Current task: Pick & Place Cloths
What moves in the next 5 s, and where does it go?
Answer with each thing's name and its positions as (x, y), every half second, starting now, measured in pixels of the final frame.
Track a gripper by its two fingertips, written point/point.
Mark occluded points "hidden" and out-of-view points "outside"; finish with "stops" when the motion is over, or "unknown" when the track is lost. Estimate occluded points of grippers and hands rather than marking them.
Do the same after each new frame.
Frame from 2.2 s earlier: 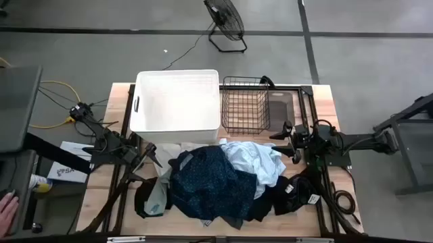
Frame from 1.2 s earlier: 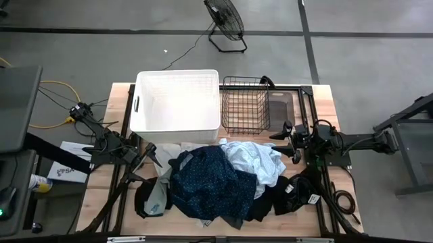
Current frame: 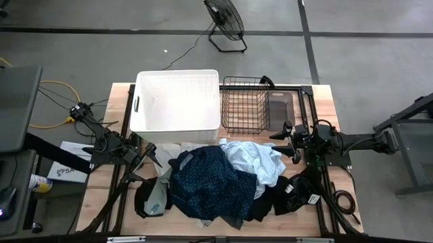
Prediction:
robot's left gripper: (162, 170)/(151, 185) (162, 170)/(151, 185) (162, 171)/(151, 185) (165, 156)/(158, 173) (165, 158)/(157, 173) (161, 162)/(150, 177) (163, 163)/(151, 181) (179, 163)/(169, 183) (212, 175)/(204, 194) (218, 177)/(216, 195) (203, 165)/(210, 179)

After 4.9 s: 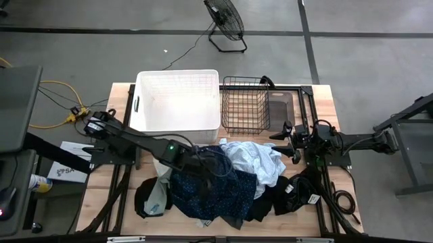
navy patterned shorts: (211, 184) (211, 184) (211, 184) (211, 184) (211, 184) (211, 184) (211, 184) (212, 182) (214, 174) (213, 149) (190, 96)
robot's left gripper: (207, 166)/(212, 180) (191, 164)/(202, 175) (191, 166)/(203, 175) (192, 167)/(203, 177) (193, 169)/(204, 179) (194, 171)/(200, 176) (197, 176)/(197, 176) (208, 169)/(209, 169) (216, 145)/(216, 146) (206, 114)/(206, 114) (173, 60)/(173, 61)

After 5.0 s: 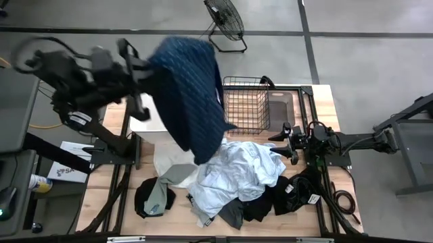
navy patterned shorts: (190, 96) (154, 80) (155, 73) (175, 64) (184, 67) (187, 82) (187, 93) (187, 104) (187, 110) stops
robot's left gripper: (173, 60)/(173, 61) (121, 14)/(122, 15) outside outside outside (170, 48)/(170, 48) (176, 82)/(176, 82) (171, 111)/(172, 112) (175, 112)/(176, 113) (177, 101)/(184, 106) (197, 103)/(200, 112)

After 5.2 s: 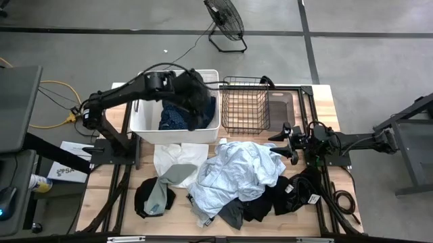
light blue shorts: (236, 174) (236, 174) (236, 174) (236, 174) (236, 174) (236, 174) (235, 174) (235, 160) (236, 139) (231, 113) (206, 79)
robot's left gripper: (207, 109)/(209, 119) (224, 127)/(223, 137) (235, 145)/(232, 155) (241, 156)/(234, 169) (246, 160)/(236, 175) (243, 159)/(235, 173) (232, 164)/(231, 167) (235, 156)/(235, 156) (235, 134)/(235, 134) (219, 85)/(219, 86) (192, 44)/(192, 44)

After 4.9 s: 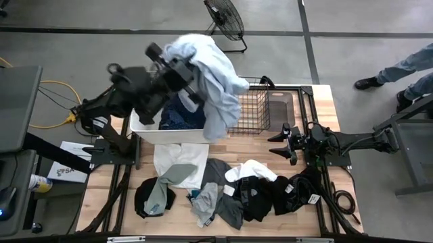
light blue shorts: (210, 81) (191, 69) (172, 63) (160, 59) (168, 76) (181, 106) stops
robot's left gripper: (198, 52)/(198, 52) (175, 31)/(175, 31) (146, 20)/(146, 20) (137, 23)/(138, 23) (147, 46)/(148, 46) (165, 77)/(165, 77) (172, 98)/(172, 98) (176, 102)/(176, 102) (174, 105)/(178, 107) (177, 94)/(185, 99) (173, 89)/(179, 96)

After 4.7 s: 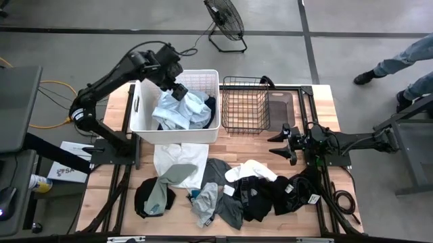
grey-green sock: (166, 187) (166, 187) (166, 187) (166, 187) (166, 187) (166, 187) (166, 187) (165, 187) (163, 190) (161, 193) (162, 196)
robot's left gripper: (176, 89)/(183, 95) (173, 94)/(178, 101) (166, 111)/(168, 119) (166, 139)/(170, 149) (167, 161)/(174, 168) (159, 162)/(166, 170) (160, 166)/(167, 173) (166, 170)/(172, 177) (169, 173)/(175, 180) (171, 178)/(172, 180) (180, 180)/(181, 180)

